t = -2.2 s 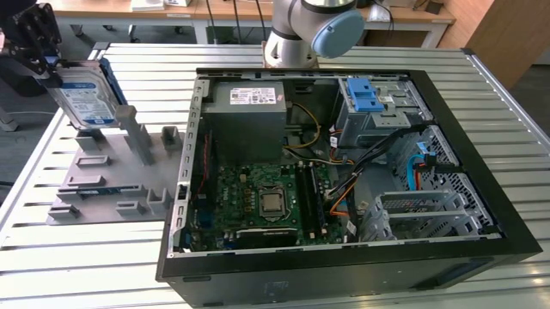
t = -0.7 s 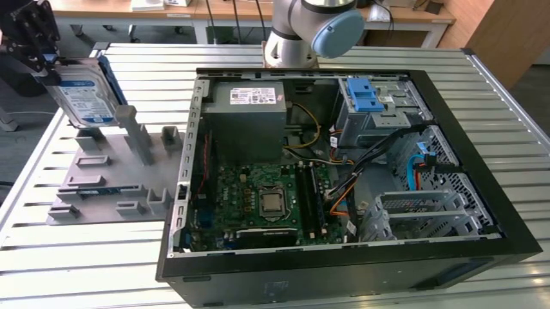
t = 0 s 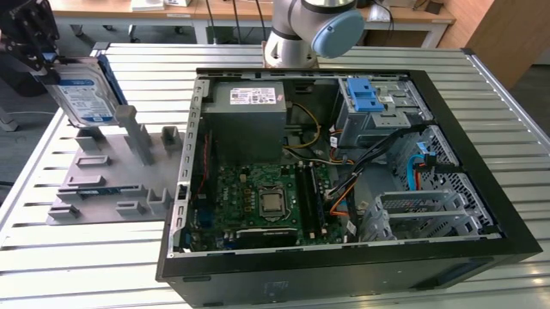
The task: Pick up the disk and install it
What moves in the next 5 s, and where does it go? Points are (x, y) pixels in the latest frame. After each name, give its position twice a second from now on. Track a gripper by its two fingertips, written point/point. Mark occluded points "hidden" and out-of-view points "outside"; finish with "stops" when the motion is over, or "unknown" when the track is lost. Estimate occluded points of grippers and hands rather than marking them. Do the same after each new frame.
gripper: (61, 76)/(55, 87) (60, 75)/(54, 86) (60, 75)/(54, 85) (59, 74)/(53, 84) (58, 73)/(52, 83) (58, 72)/(52, 82) (57, 70)/(51, 81) (56, 69)/(50, 80) (55, 68)/(49, 79) stops

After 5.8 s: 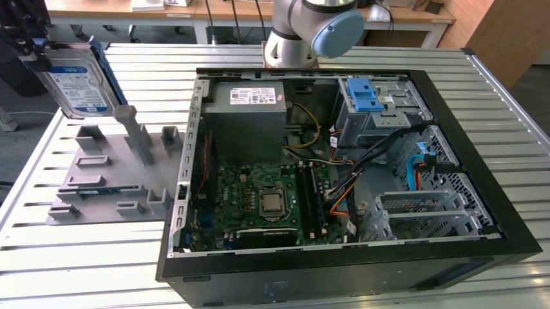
hard disk in blue caddy: (79, 80) (79, 78) (78, 77) (77, 75) (75, 73) (75, 72) (75, 72) stops
gripper: (52, 63)/(46, 74) (51, 62)/(45, 73) (50, 60)/(43, 71) (49, 58)/(42, 69) (48, 56)/(41, 67) (46, 54)/(40, 65) (46, 54)/(39, 65) (46, 54)/(39, 65) (46, 53)/(39, 64) stops

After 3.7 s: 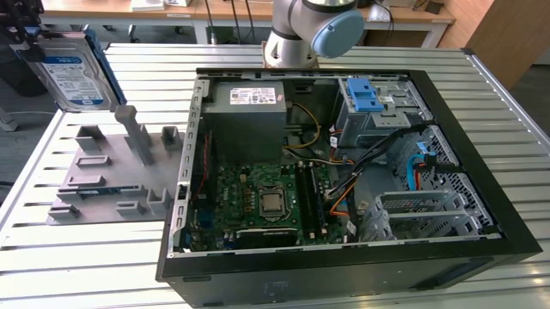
hard disk in blue caddy: (75, 71) (74, 70) (73, 69) (73, 67) (72, 66) (71, 65) (70, 63) (70, 61) (69, 59) stops
gripper: (46, 54)/(39, 65) (45, 53)/(38, 63) (44, 51)/(37, 62) (43, 50)/(36, 60) (43, 49)/(35, 59) (42, 47)/(34, 58) (40, 45)/(33, 56) (39, 43)/(32, 54) (38, 42)/(31, 52) (37, 40)/(29, 50) (35, 37)/(28, 48)

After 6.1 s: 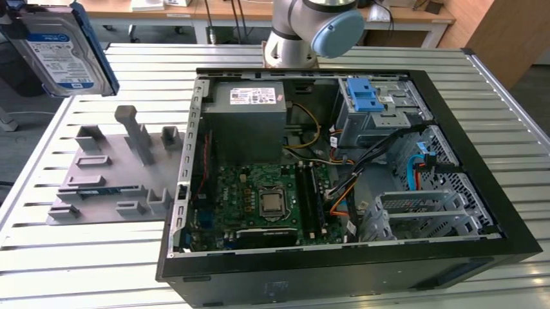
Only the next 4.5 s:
hard disk in blue caddy: (64, 51) (63, 48) (62, 46) (61, 44) (60, 42) (58, 40) (57, 38) (56, 35) (54, 32) (53, 29)
gripper: (32, 32)/(24, 43) (30, 29)/(22, 40) (28, 27)/(20, 38) (27, 25)/(19, 35) (25, 22)/(17, 33) (24, 20)/(15, 31) (22, 17)/(13, 28) (20, 14)/(11, 24) (18, 11)/(9, 22) (16, 8)/(7, 19)

